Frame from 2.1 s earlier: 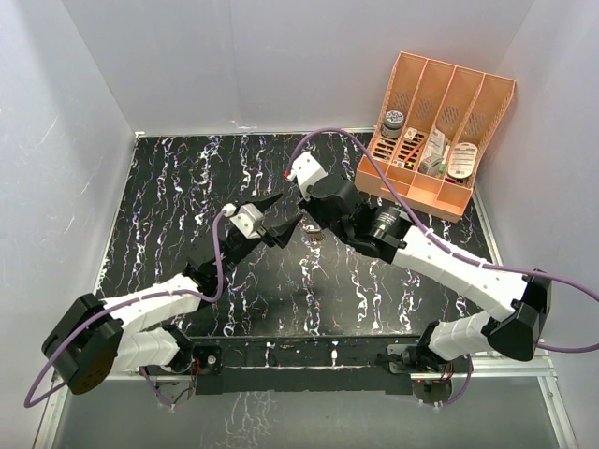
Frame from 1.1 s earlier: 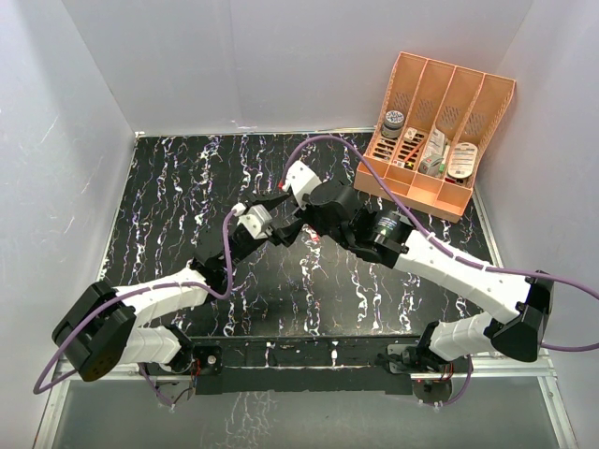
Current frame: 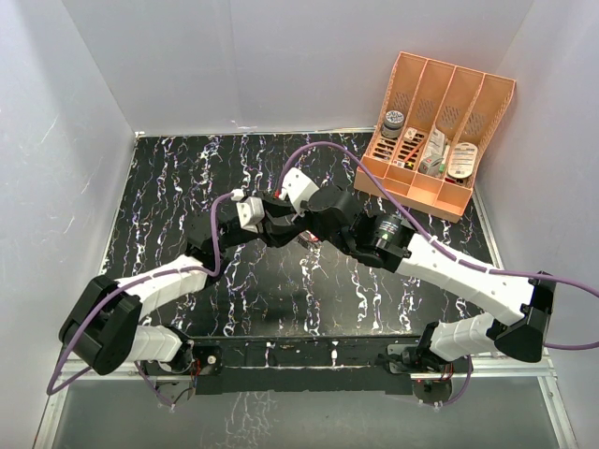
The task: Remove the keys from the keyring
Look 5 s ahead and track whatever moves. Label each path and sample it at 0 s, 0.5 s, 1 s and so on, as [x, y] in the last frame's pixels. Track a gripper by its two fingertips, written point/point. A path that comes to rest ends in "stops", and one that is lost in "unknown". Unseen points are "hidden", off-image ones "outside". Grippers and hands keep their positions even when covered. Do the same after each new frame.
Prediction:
metal keyring with small clips: [308, 233] [306, 235] [305, 232] [303, 230] [304, 230] [303, 230] [304, 231] [299, 230] [293, 228] [285, 226] [283, 229]
black-headed key: [299, 216] [299, 217] [301, 216] [300, 216] [300, 216] [300, 216] [300, 216] [299, 217] [296, 215] [288, 209] [285, 211]
robot's left gripper: [306, 208]/[311, 224] [310, 213]/[312, 226] [308, 211]/[310, 221] [309, 210]/[310, 220] [309, 212]/[310, 221] [310, 211]/[310, 219] [310, 212]/[310, 215] [307, 210]/[307, 213] [298, 206]/[299, 208] [293, 207]/[294, 209] [292, 213]/[292, 216]

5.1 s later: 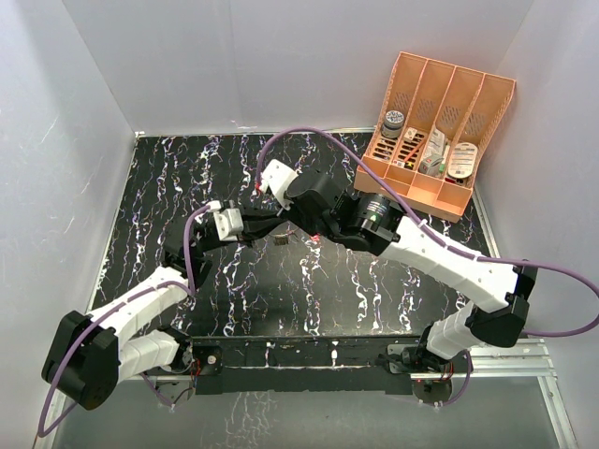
metal keyring with small clips: [283, 230] [282, 232] [284, 233] [283, 235] [281, 235] [280, 239] [279, 246] [277, 244] [276, 224] [260, 213] [262, 220]
black-headed key: [285, 211] [288, 212] [293, 213] [294, 216] [291, 217] [289, 219] [288, 224] hidden hidden hidden hidden
robot's left gripper: [291, 214]/[291, 217] [286, 214]/[287, 217] [287, 215]/[288, 218] [284, 219]/[284, 222] [282, 220]/[283, 223] [283, 224]/[283, 227] [281, 233]/[281, 236] [277, 236]/[277, 240] [283, 206]/[284, 208] [263, 193]/[265, 194] [259, 201]/[260, 202]
robot's right gripper: [299, 211]/[301, 209] [293, 211]/[295, 209] [287, 214]/[288, 212] [285, 217]/[286, 214] [284, 215]/[285, 213] [284, 222]/[285, 220] [277, 233]/[279, 230] [274, 225]/[275, 223] [329, 175]/[331, 174] [326, 171]/[328, 170] [316, 187]/[318, 187]

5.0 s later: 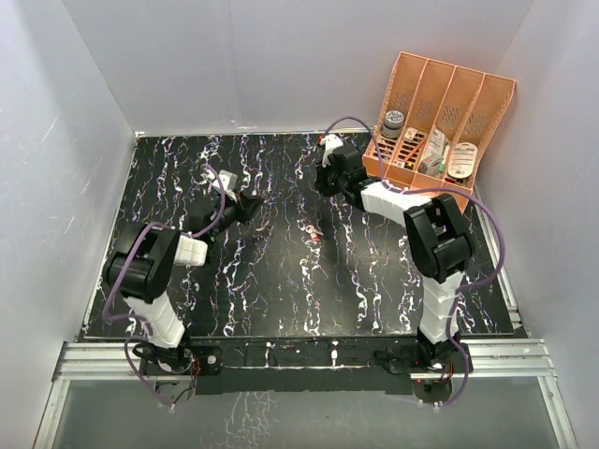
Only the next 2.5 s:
robot's left gripper: [261, 198]/[262, 198] [255, 205]/[256, 205] [248, 208]/[252, 208] [234, 201]/[258, 201] [203, 190]/[233, 186] [176, 193]/[210, 187]
robot's right gripper: [316, 185]/[318, 185] [311, 184]/[312, 184] [302, 183]/[312, 180] [303, 186]/[317, 181] [326, 175]/[357, 167] [372, 183]/[408, 184]

